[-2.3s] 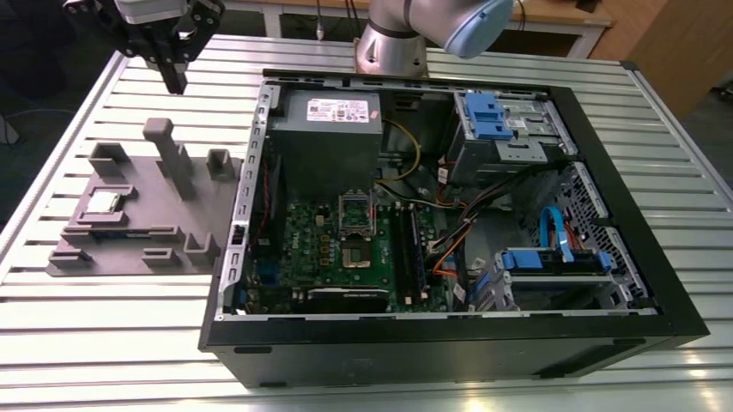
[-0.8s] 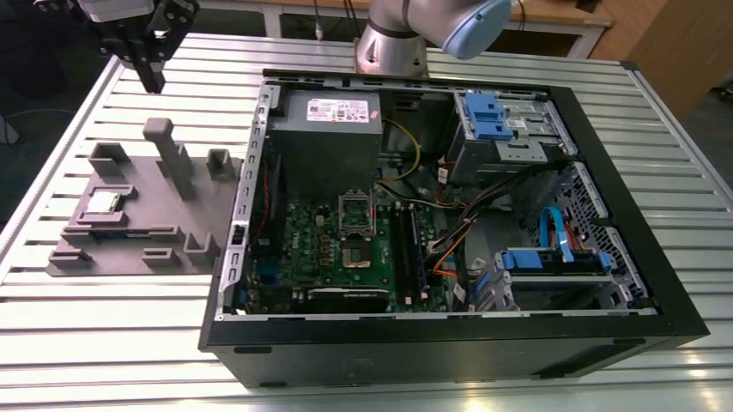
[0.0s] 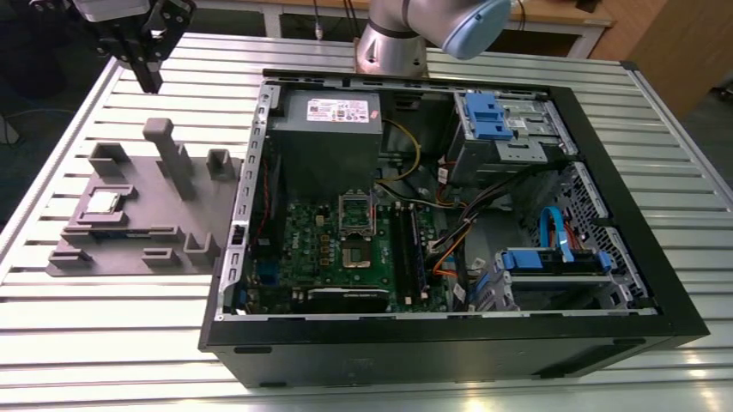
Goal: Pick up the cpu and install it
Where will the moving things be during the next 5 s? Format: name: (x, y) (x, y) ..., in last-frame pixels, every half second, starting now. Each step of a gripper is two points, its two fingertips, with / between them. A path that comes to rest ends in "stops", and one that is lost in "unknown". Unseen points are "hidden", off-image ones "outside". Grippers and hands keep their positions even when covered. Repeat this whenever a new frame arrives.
gripper: (156, 95)/(156, 95) (154, 95)/(154, 95) (153, 95)/(152, 95) (149, 95)/(149, 95) (145, 95)/(144, 95) (144, 95)/(144, 95) (143, 95)/(142, 95) (140, 95)/(139, 95) (138, 95)/(138, 95) stops

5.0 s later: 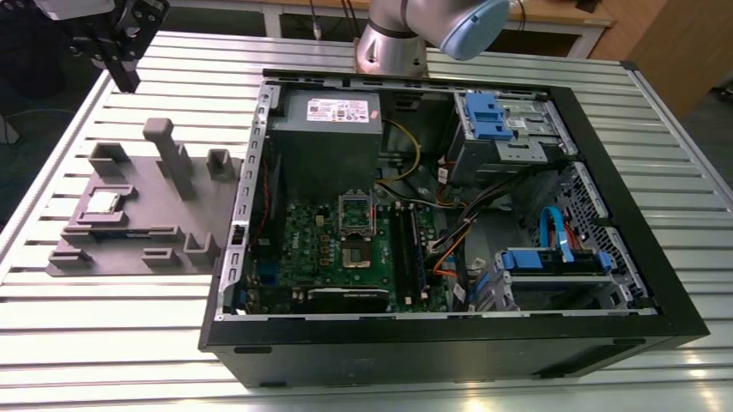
gripper: (133, 95)/(133, 95) (130, 95)/(129, 95) (127, 95)/(126, 95) (122, 95)/(122, 95) (118, 95)/(118, 95) (113, 94)/(113, 94) (108, 94)/(108, 94) (103, 94)/(103, 94) (98, 94)/(98, 94) (93, 94)/(93, 94) (89, 94)/(88, 94)

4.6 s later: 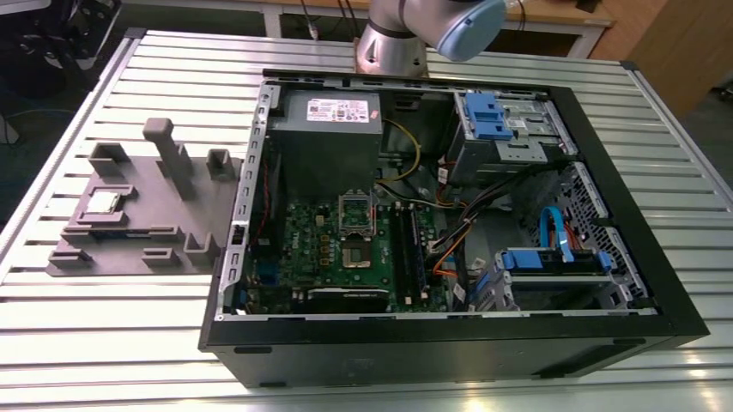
gripper: (92, 94)/(92, 94) (88, 94)/(88, 94) (87, 94)/(87, 94) (85, 94)/(85, 94) (81, 94)/(81, 94) (78, 94)/(78, 94) (75, 94)/(75, 94) (68, 94)/(68, 94) (62, 94)/(62, 94) (56, 94)/(56, 94) (51, 94)/(51, 94)

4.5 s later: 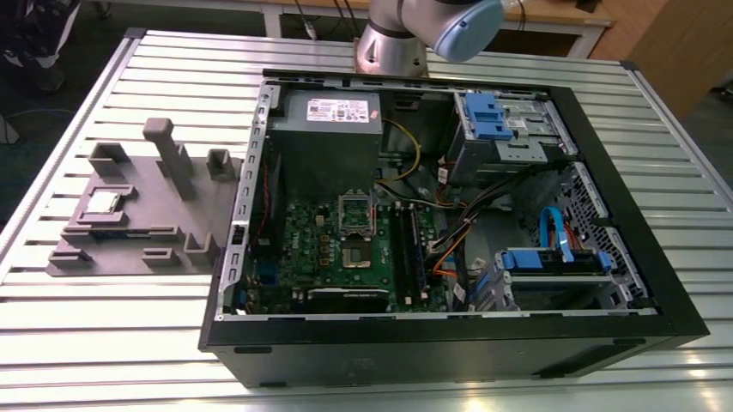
gripper: (56, 94)/(56, 94) (51, 94)/(51, 94) (49, 94)/(49, 94) (48, 94)/(48, 94) (48, 94)/(48, 94) (49, 94)/(48, 94) (58, 94)/(38, 94) (67, 94)/(28, 92) (70, 94)/(24, 92) (68, 97)/(22, 97) (66, 102)/(21, 102)

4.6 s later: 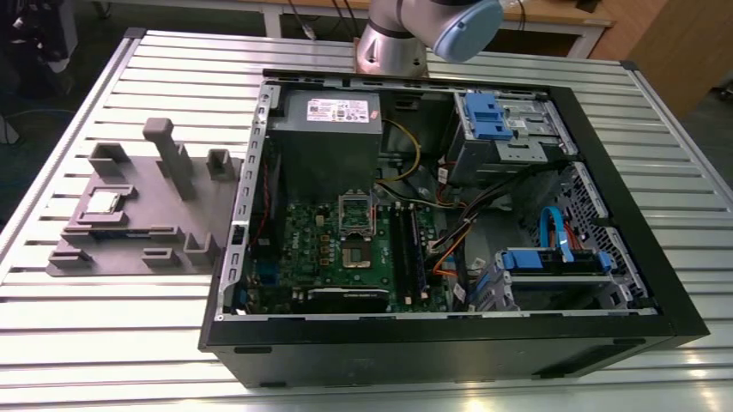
gripper: (67, 98)/(21, 98) (67, 103)/(21, 103) (67, 108)/(23, 107) (68, 109)/(24, 109) (69, 111)/(24, 110) (73, 115)/(22, 115) (72, 122)/(21, 122) (73, 128)/(23, 128) (76, 134)/(26, 135) (79, 142)/(30, 142) (81, 150)/(33, 150)

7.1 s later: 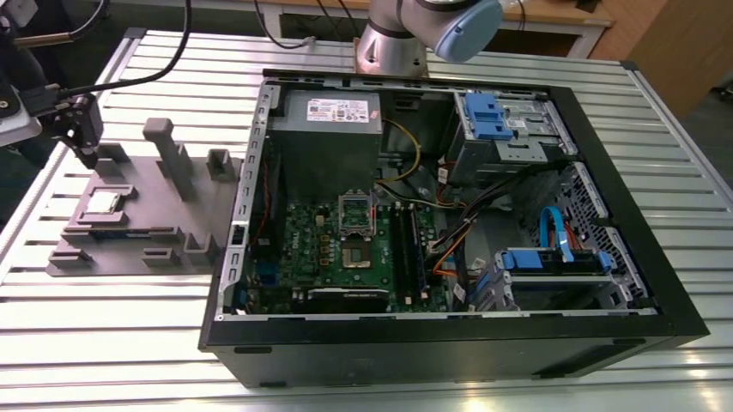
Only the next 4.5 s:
gripper: (96, 172)/(51, 173) (96, 172)/(51, 173) (99, 176)/(55, 177) (103, 181)/(59, 182) (106, 185)/(63, 186) (110, 189)/(68, 190) (112, 193)/(71, 193) (112, 193)/(71, 194) (115, 197)/(74, 197) (118, 200)/(78, 201)

